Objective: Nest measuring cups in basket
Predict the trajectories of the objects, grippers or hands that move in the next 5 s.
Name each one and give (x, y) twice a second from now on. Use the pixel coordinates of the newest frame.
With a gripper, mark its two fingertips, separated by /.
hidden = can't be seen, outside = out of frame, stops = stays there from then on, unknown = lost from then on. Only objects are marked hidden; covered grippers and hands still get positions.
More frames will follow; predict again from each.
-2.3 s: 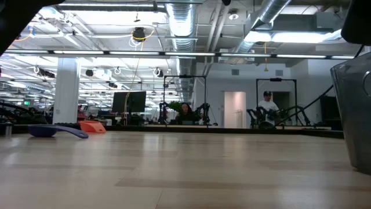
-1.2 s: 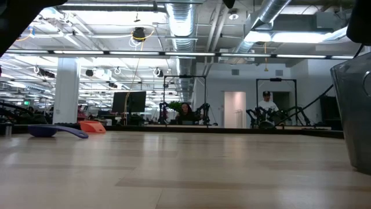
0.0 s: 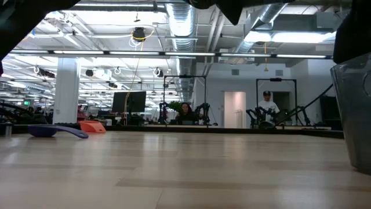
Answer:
robot's left gripper: outside outside outside outside outside outside outside (221, 40)/(229, 3) (163, 62)/(159, 56) (119, 66)/(120, 69) (84, 85)/(88, 88)
robot's right gripper: outside outside outside outside outside outside outside (369, 7)/(368, 8) (280, 30)/(282, 30) (248, 40)/(250, 40) (188, 45)/(189, 46)

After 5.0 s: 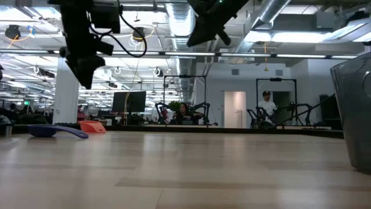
robot's left gripper: (84, 85)/(88, 88) (98, 96)/(105, 97) (104, 94)/(113, 93) (116, 95)/(125, 92) (97, 113)/(104, 114) (94, 113)/(102, 114) (131, 106)/(137, 103) (155, 95)/(160, 91) (133, 101)/(139, 99) (103, 108)/(109, 107) (92, 121)/(92, 121)
robot's right gripper: (188, 45)/(189, 46) (190, 50)/(191, 52) (189, 49)/(189, 50) (189, 49)/(189, 50) (192, 53)/(192, 53) (194, 55)/(194, 56) (194, 55)/(194, 55) (194, 55)/(195, 56) (196, 57)/(197, 58) stops

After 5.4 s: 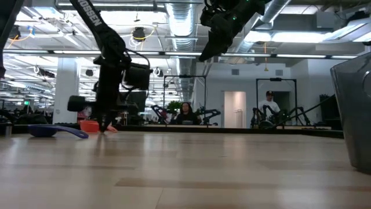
orange measuring cup: (96, 127) (95, 127) (95, 127) (95, 127) (95, 127) (95, 127) (95, 127) (98, 126) (117, 124) (138, 128) (138, 128)
robot's left gripper: (102, 132)/(102, 132) (94, 108)/(94, 108) (91, 115)/(91, 115) (91, 120)/(92, 120) (98, 115)/(98, 115) (91, 117)/(91, 117) (88, 121)/(88, 121) (93, 123)/(93, 123) (110, 127)/(110, 127) (139, 102)/(139, 102) (124, 111)/(124, 111)
robot's right gripper: (200, 60)/(200, 61) (200, 60)/(200, 61) (201, 61)/(201, 62) (201, 61)/(201, 62) (202, 62)/(203, 62) (204, 63)/(204, 64) (207, 65)/(207, 66) (210, 66)/(210, 67) (212, 67)/(212, 68) (213, 68)/(213, 69) (209, 65)/(209, 66)

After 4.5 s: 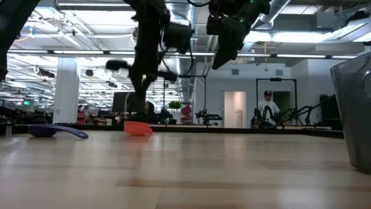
orange measuring cup: (138, 128) (138, 128) (140, 127) (172, 129) (196, 132) (219, 134) (234, 136) (234, 136) (234, 136) (234, 136) (249, 134)
robot's left gripper: (139, 102)/(139, 102) (124, 111)/(124, 111) (134, 125)/(134, 125) (158, 111)/(158, 111) (152, 119)/(152, 119) (184, 135)/(184, 135) (165, 126)/(165, 126) (104, 101)/(104, 101) (65, 94)/(65, 94) (41, 93)/(41, 93) (40, 96)/(40, 96)
robot's right gripper: (213, 68)/(213, 69) (209, 65)/(209, 66) (207, 62)/(207, 63) (207, 62)/(207, 63) (206, 60)/(206, 61) (207, 61)/(207, 62) (225, 60)/(224, 61) (240, 63)/(240, 65) (202, 82)/(202, 83) (200, 123)/(200, 123) (199, 100)/(199, 101)

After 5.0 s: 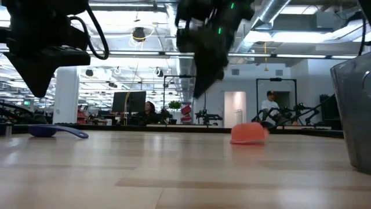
orange measuring cup: (249, 134) (253, 136) (253, 136) (253, 136) (253, 136) (253, 136) (252, 136) (248, 129) (242, 110) (238, 85) (234, 61)
robot's left gripper: (40, 96)/(40, 96) (50, 97)/(50, 97) (54, 97)/(54, 97) (58, 97)/(58, 97) (61, 98)/(61, 98) (61, 99)/(61, 99) (67, 99)/(67, 99) (70, 100)/(70, 100) (71, 100)/(71, 100) (73, 100)/(73, 100) (129, 89)/(131, 89)
robot's right gripper: (199, 100)/(199, 101) (244, 103)/(243, 103) (269, 109)/(264, 110) (297, 129)/(284, 128) (288, 134)/(272, 132) (298, 144)/(281, 142) (293, 144)/(283, 143) (298, 144)/(288, 143) (298, 101)/(290, 114) (296, 53)/(291, 75) (285, 49)/(280, 70)

